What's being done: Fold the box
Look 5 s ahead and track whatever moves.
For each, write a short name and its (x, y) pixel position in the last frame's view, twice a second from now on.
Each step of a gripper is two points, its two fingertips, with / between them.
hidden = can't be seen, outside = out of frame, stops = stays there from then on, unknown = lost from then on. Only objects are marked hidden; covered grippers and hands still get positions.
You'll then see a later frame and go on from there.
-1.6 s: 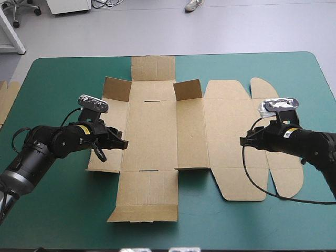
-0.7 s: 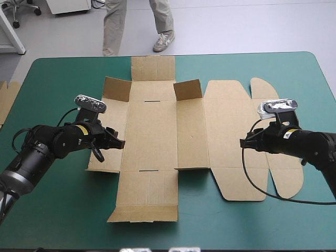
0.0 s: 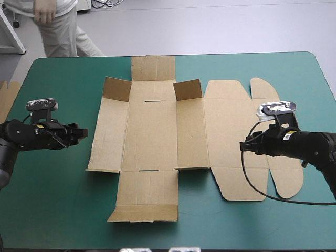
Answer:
brown cardboard box: (192, 140) (192, 140) (192, 140) (192, 140) (192, 140) (193, 142) (194, 144) (195, 146) (186, 150) (178, 154) (175, 162)
left gripper: (87, 130)/(87, 134) (92, 137)/(92, 142) (98, 142)/(98, 147) (104, 144)/(103, 148) (108, 142)/(106, 145) (111, 139)/(110, 141) (115, 135)/(113, 138) (118, 132)/(116, 134) (113, 120)/(111, 123) (113, 108)/(111, 108) (128, 97)/(128, 95)
right gripper: (246, 138)/(246, 143) (247, 139)/(246, 145) (247, 141)/(246, 146) (247, 143)/(246, 148) stops

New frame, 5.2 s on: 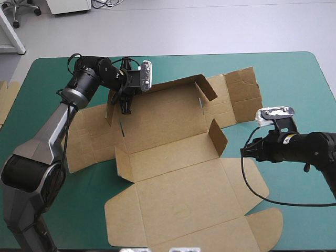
brown cardboard box: (176, 164) (164, 161) (171, 166) (171, 168) (174, 171) (168, 171) (166, 172) (167, 173) (166, 173) stops
left gripper: (136, 93)/(135, 91) (132, 82)/(131, 79) (146, 89)/(145, 87) (142, 97)/(142, 99) (145, 108)/(145, 111) (140, 107)/(140, 110) (143, 104)/(143, 107) stops
right gripper: (247, 145)/(246, 150) (247, 147)/(246, 152) (250, 136)/(250, 142) (261, 131)/(260, 136) (264, 129)/(263, 135) (263, 128)/(262, 134) (261, 121)/(260, 127) (254, 93)/(254, 98) (244, 75)/(244, 80) (237, 87)/(237, 92) (236, 104)/(236, 108)

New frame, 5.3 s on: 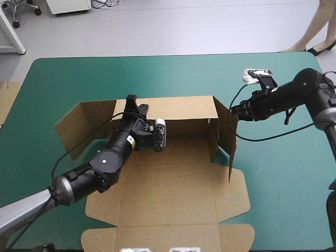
right gripper: (235, 114)/(235, 118) (230, 121)/(230, 125) (227, 127)/(227, 130) (218, 135)/(219, 139) (208, 137)/(210, 140) (206, 135)/(208, 139) (206, 133)/(207, 136) (205, 130)/(207, 136) (204, 126)/(209, 134) (202, 121)/(210, 128) (206, 115)/(211, 121)

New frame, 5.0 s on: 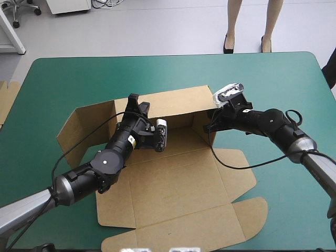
brown cardboard box: (164, 169) (164, 169) (169, 173) (168, 172) (168, 172) (167, 172) (167, 172) (172, 172) (183, 172) (193, 171) (192, 170)
left gripper: (147, 103)/(147, 107) (155, 105)/(154, 116) (170, 110)/(172, 124) (182, 122)/(184, 135) (180, 121)/(186, 135) (152, 101)/(163, 113) (105, 81)/(121, 88) (62, 77)/(77, 82) (43, 92)/(53, 98) (25, 107)/(28, 115) (27, 106)/(30, 114)
right gripper: (206, 115)/(212, 121) (206, 114)/(211, 118) (205, 115)/(209, 118) (205, 114)/(210, 118) (206, 114)/(211, 118) (207, 114)/(211, 118) (207, 114)/(211, 118) (211, 114)/(215, 116) (219, 111)/(223, 113) (227, 109)/(231, 110) (220, 103)/(225, 104)

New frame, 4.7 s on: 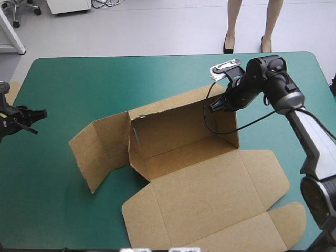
brown cardboard box: (193, 171) (192, 169) (191, 167) (190, 165) (189, 163) (185, 163) (185, 163) (187, 159) (190, 149) (194, 139) (198, 120)
left gripper: (26, 107)/(29, 115) (28, 106)/(31, 114) (29, 105)/(33, 114) (30, 105)/(33, 113) (31, 104)/(34, 113) (31, 104)/(34, 113) (32, 104)/(35, 113) (32, 105)/(35, 113) (32, 105)/(35, 113) (33, 105)/(36, 113) (53, 110)/(54, 117)
right gripper: (224, 107)/(227, 108) (218, 101)/(223, 102) (219, 96)/(224, 99) (222, 91)/(226, 98) (225, 86)/(228, 97) (215, 107)/(223, 114) (207, 106)/(220, 112) (206, 103)/(220, 105) (215, 95)/(224, 96) (224, 86)/(228, 87) (241, 70)/(244, 72)

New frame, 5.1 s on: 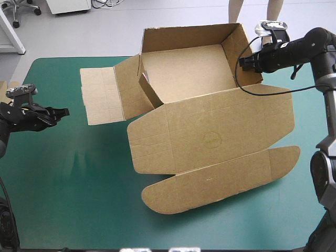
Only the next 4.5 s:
brown cardboard box: (200, 115) (192, 115) (195, 114) (204, 113) (207, 115) (211, 116) (212, 119) (212, 121) (202, 114) (186, 100)
left gripper: (59, 112)/(60, 118) (81, 108)/(82, 112) (105, 97)/(105, 100) (125, 83)/(126, 87) (137, 74)/(137, 77) (148, 65)/(148, 68) (150, 64)/(150, 68) (162, 63)/(162, 67) (122, 47)/(122, 52) (40, 55)/(40, 59)
right gripper: (246, 65)/(249, 67) (242, 62)/(245, 64) (243, 61)/(246, 64) (246, 62)/(249, 65) (246, 64)/(250, 66) (247, 65)/(250, 67) (246, 67)/(249, 69) (245, 68)/(248, 70) (242, 65)/(245, 67) (241, 56)/(244, 59)

